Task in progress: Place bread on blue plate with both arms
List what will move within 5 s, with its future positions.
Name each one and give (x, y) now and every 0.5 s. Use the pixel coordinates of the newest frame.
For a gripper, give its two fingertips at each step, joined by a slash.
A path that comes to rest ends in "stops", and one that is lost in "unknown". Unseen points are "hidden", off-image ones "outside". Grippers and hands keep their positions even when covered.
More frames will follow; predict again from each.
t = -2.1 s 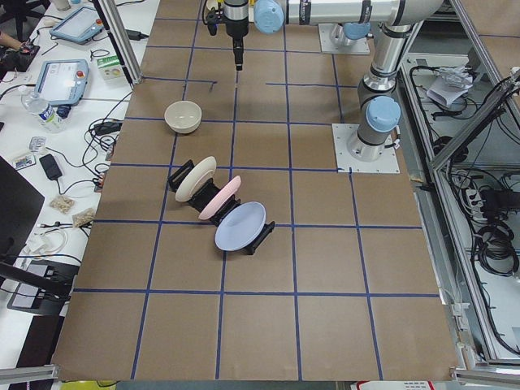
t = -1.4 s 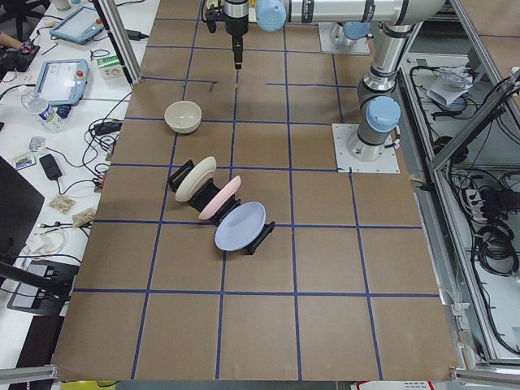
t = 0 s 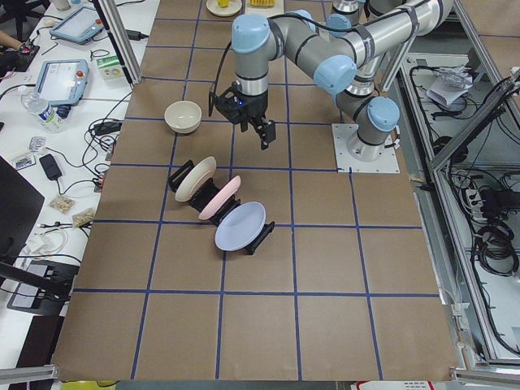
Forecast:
blue plate: (240, 226) (240, 226) (240, 226) (240, 226) (240, 226) (240, 226) (251, 221) (266, 214) (275, 194) (267, 130) (246, 88)
right gripper: (264, 149)/(272, 140) (261, 187)/(271, 177) (259, 226)/(269, 213) (258, 244)/(268, 232) (260, 241)/(269, 233) (261, 239)/(269, 234) (272, 233)/(278, 229) (287, 225)/(292, 222) (294, 206)/(298, 203) (279, 151)/(281, 149) (255, 110)/(257, 108)

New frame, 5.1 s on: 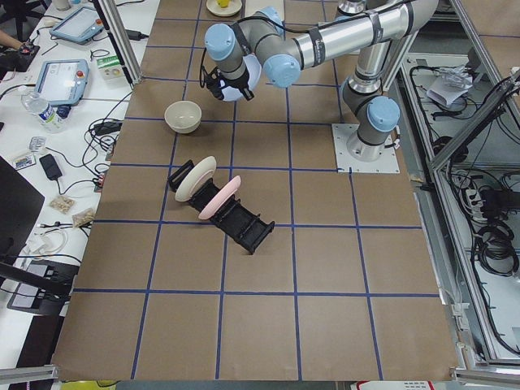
blue plate: (240, 78) (217, 65) (219, 68) (224, 73) (229, 78) stops
yellow ridged bread: hidden hidden hidden hidden (246, 2) (242, 23) (238, 49) (234, 73) (234, 76) (233, 80) (233, 80)
right gripper: (249, 100)/(251, 97) (239, 82)/(242, 79) (238, 83)/(241, 80) (239, 86)/(241, 82) (239, 90)/(241, 85) (239, 82)/(240, 77) (238, 71)/(239, 67) (238, 62)/(238, 58) (240, 65)/(240, 61) (241, 69)/(241, 65) (236, 68)/(236, 64)
left gripper: outside outside outside outside (246, 4)/(246, 0) (242, 26)/(242, 21) (238, 51)/(238, 46) (233, 75)/(233, 69) (230, 71)/(230, 65) (227, 67)/(227, 61) (232, 64)/(232, 59)

